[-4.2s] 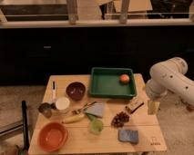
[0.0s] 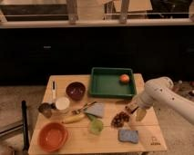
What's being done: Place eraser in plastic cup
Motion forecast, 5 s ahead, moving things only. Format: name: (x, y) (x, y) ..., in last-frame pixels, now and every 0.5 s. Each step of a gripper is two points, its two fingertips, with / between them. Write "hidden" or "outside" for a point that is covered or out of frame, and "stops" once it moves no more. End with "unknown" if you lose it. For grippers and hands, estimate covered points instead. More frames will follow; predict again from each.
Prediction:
robot's right gripper: (137, 119)/(133, 99) (138, 120)/(135, 100) (137, 120)/(136, 101) (137, 120)/(134, 101) (138, 121)/(130, 101) (138, 117)/(128, 99) (140, 115)/(128, 99) (141, 116)/(129, 100) stops

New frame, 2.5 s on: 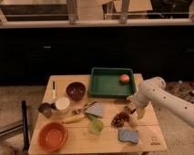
robot's right gripper: (138, 117)/(128, 99) (140, 115)/(128, 99) (141, 116)/(129, 100) (142, 115)/(130, 100) (141, 116)/(131, 100) (141, 116)/(131, 100) stops

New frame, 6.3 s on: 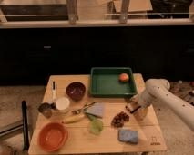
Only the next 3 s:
whiteboard eraser: (135, 106) (135, 106) (135, 107) (135, 109) (135, 109) (135, 109) (132, 110)
robot's right gripper: (140, 116)/(131, 101) (140, 116)/(131, 101) (139, 116)/(131, 101) (136, 111)/(134, 106) (135, 108)/(135, 107) (135, 109)/(134, 108) (133, 109)/(133, 108)

